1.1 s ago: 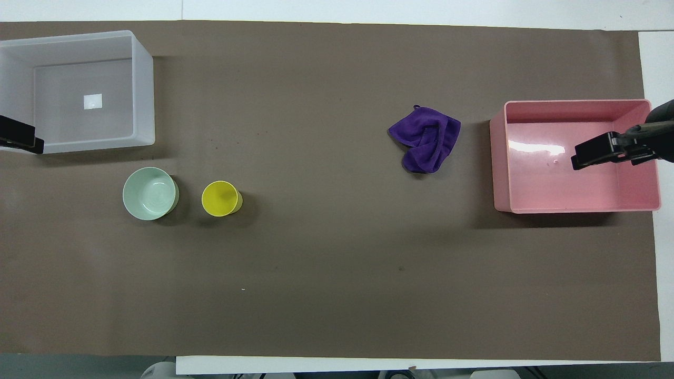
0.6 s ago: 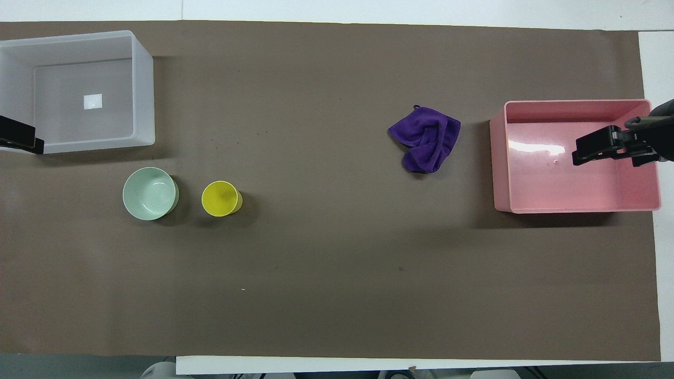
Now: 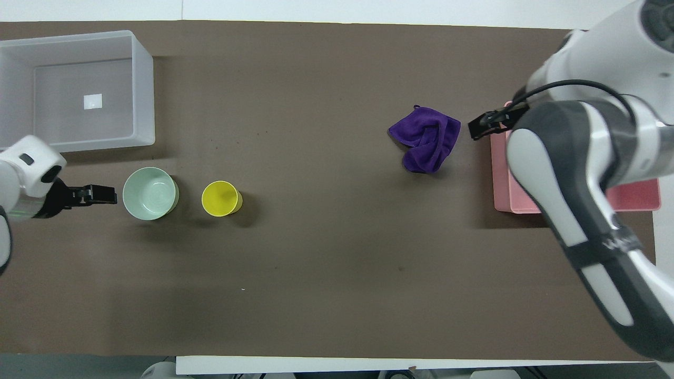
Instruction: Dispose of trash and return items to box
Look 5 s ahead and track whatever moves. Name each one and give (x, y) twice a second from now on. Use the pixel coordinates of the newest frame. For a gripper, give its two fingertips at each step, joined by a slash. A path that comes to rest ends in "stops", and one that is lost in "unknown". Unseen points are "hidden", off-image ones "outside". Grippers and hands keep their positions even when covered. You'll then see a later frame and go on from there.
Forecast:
pale green bowl: (151, 194) (151, 196) (139, 189) (87, 132) (82, 90) (98, 86) stops
yellow cup: (221, 198) (221, 198) (221, 198) (221, 198) (221, 198) (221, 198) (221, 198) (221, 198) (221, 200) (164, 143) (69, 94)
purple cloth: (425, 139) (426, 139) (431, 140) (457, 137) (522, 140) (556, 151) (542, 165) (537, 169) stops
robot's left gripper: (111, 196)/(68, 202) (146, 211)/(118, 217) (126, 198)/(124, 198) (63, 142)/(62, 142) (61, 89)/(60, 90) (80, 87)/(63, 94) (138, 127)/(93, 138) (222, 200)/(186, 209) (209, 203)/(203, 204) (149, 150)/(148, 150) (32, 98)/(31, 99)
robot's right gripper: (522, 126)/(477, 136) (444, 121)/(408, 129) (426, 134)/(416, 136) (456, 123)/(450, 124) (526, 121)/(518, 121) (563, 145)/(557, 145) (563, 158)/(546, 158) (590, 150)/(547, 152) (622, 155)/(571, 161) (641, 174)/(586, 181) (636, 175)/(581, 183)

